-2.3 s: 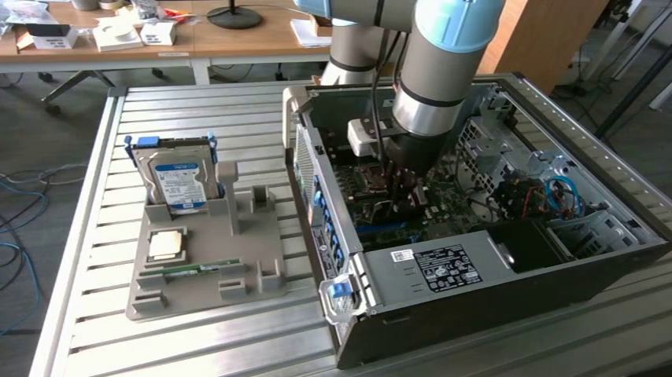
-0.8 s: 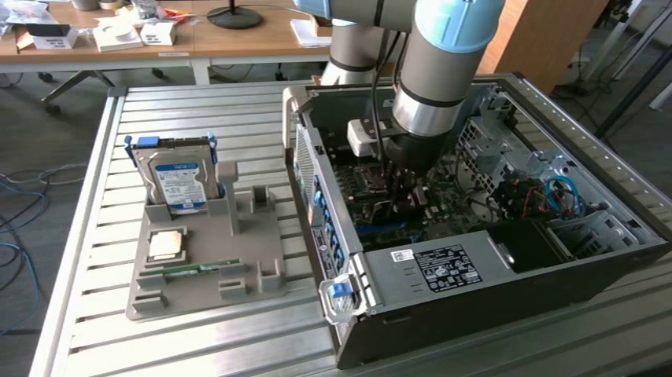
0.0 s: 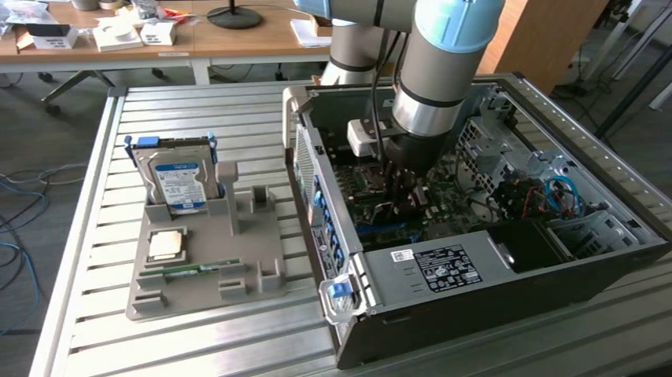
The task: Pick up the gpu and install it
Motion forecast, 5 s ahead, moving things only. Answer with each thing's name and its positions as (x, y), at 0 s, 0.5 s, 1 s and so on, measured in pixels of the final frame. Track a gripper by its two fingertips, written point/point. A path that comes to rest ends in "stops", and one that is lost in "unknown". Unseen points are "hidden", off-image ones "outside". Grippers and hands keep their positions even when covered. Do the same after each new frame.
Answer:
gripper: (390, 205)/(394, 213) (389, 202)/(395, 216) (389, 202)/(395, 216) (389, 201)/(396, 215) (390, 197)/(397, 211) (393, 190)/(400, 204) (395, 182)/(402, 197) (397, 174)/(405, 189) (400, 168)/(407, 183) stops

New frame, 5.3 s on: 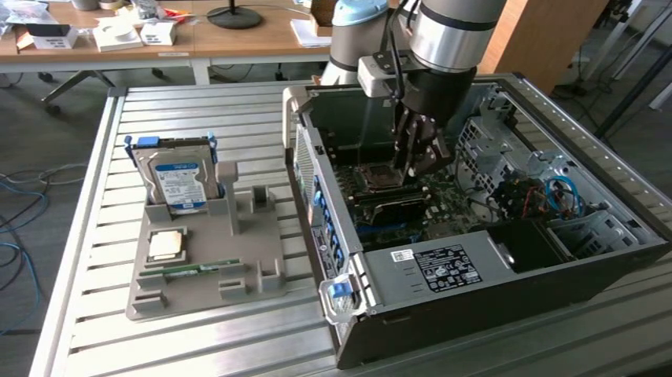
gripper: (400, 166)/(408, 181) (401, 167)/(408, 180) (403, 172)/(404, 174) (404, 173)/(404, 173) (404, 174)/(404, 174) (403, 177)/(403, 177) (402, 181)/(402, 181) (401, 184)/(401, 185) (400, 187)/(400, 187) stops

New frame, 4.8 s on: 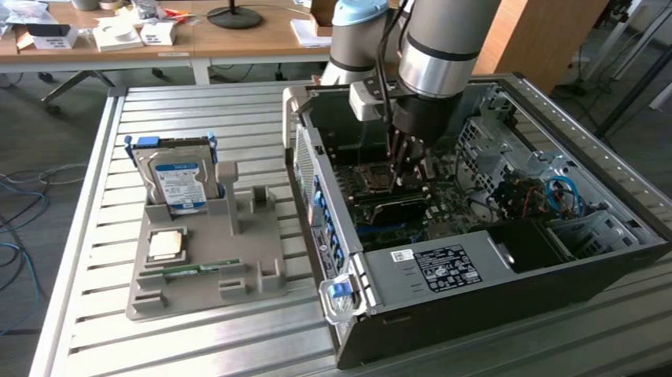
gripper: (397, 188)/(397, 188) (394, 190)/(394, 191) (392, 194)/(392, 195) (391, 196)/(392, 197) stops

